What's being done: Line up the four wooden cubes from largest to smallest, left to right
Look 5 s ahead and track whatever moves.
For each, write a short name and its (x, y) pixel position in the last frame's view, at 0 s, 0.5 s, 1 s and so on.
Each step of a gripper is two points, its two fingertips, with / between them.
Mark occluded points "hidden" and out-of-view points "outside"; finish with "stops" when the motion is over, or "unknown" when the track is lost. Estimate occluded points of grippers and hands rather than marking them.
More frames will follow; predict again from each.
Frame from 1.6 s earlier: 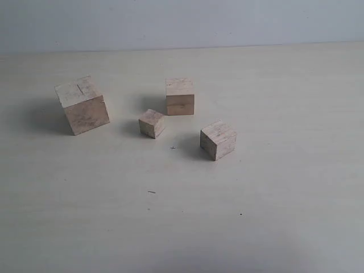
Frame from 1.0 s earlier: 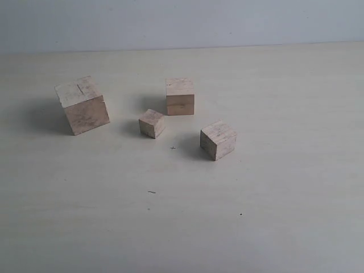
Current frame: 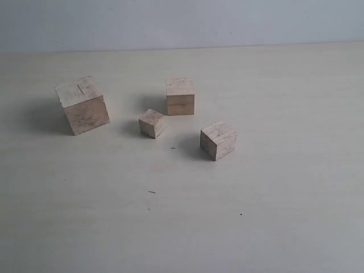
robot's right gripper: outside (198, 30)/(198, 30) (138, 105)/(139, 105) (132, 96)/(132, 96) (72, 84)/(82, 82) (42, 102)/(93, 80) (42, 101)/(91, 79) (46, 106)/(93, 85) (51, 88)/(99, 68) (58, 101)/(105, 86) (53, 97)/(103, 89)

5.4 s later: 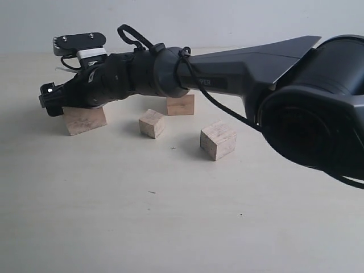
largest wooden cube: (80, 106) (79, 106) (81, 109) (102, 123) (119, 125) (99, 143) (104, 135) (107, 130) stops
robot's right gripper: (47, 103)/(98, 93) (50, 106)/(99, 95) (54, 108)/(97, 98) (85, 137)/(110, 103) (105, 128)/(119, 98) (86, 152)/(89, 122) (110, 141)/(112, 113) (116, 136)/(116, 107) (116, 136)/(116, 107) (118, 135)/(119, 105) (109, 116)/(112, 86)

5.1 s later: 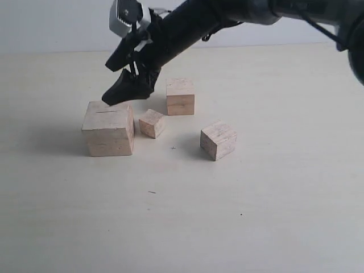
second-largest wooden cube: (180, 97) (180, 97) (180, 97) (181, 95) (181, 91) (187, 82) stops
smallest wooden cube: (152, 123) (152, 123) (152, 123) (155, 114) (160, 98) (162, 89) stops
robot's right gripper: (105, 102)/(109, 70) (139, 96)/(144, 74) (141, 133)/(142, 113) (144, 155)/(144, 136) (152, 120)/(160, 100) (158, 99)/(171, 81) (178, 46)/(205, 46) (164, 52)/(204, 62) (161, 55)/(201, 65) (164, 34)/(207, 47) (166, 57)/(205, 68)

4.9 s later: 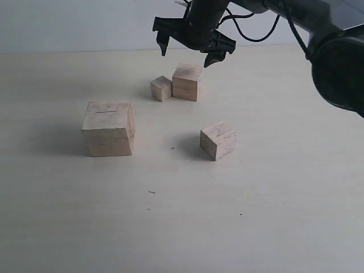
second-largest wooden cube: (187, 82) (188, 82) (187, 70) (183, 50) (171, 53) (162, 50) (156, 43) (148, 38) (159, 76) (166, 107) (160, 109)
robot's right gripper: (166, 53)/(205, 64) (172, 71)/(209, 81) (174, 74)/(201, 79) (168, 48)/(196, 40) (158, 53)/(175, 38) (150, 19)/(178, 15) (146, 6)/(176, 4) (135, 27)/(163, 27) (154, 84)/(175, 75) (172, 115)/(165, 90) (165, 121)/(162, 95)

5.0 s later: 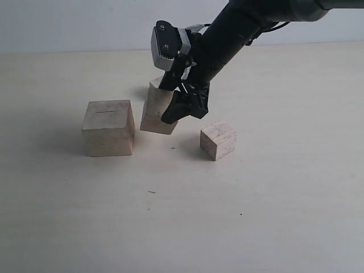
second-largest wooden cube: (160, 109) (161, 131) (153, 133) (147, 129) (148, 128) (148, 131) (148, 134) stops
robot's right gripper: (165, 121)/(162, 95) (164, 140)/(162, 115) (154, 143)/(152, 119) (150, 137)/(150, 113) (150, 137)/(150, 112) (150, 142)/(149, 117) (151, 151)/(152, 119) (159, 122)/(169, 92) (163, 166)/(176, 143) (152, 157)/(170, 134) (150, 153)/(169, 131)

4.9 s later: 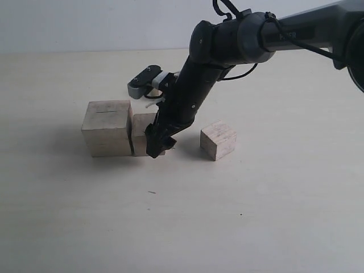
second-smallest wooden cube: (218, 140) (218, 140) (218, 140) (218, 140) (218, 140) (218, 140) (218, 140) (216, 139) (206, 138) (186, 135) (175, 131)
robot's right gripper: (151, 155)/(169, 132) (141, 147)/(163, 127) (140, 145)/(161, 124) (141, 146)/(160, 123) (152, 125)/(170, 99) (200, 117)/(234, 97) (203, 142)/(236, 123) (213, 156)/(235, 141) (216, 153)/(222, 132) (204, 145)/(199, 123) (186, 144)/(182, 121)

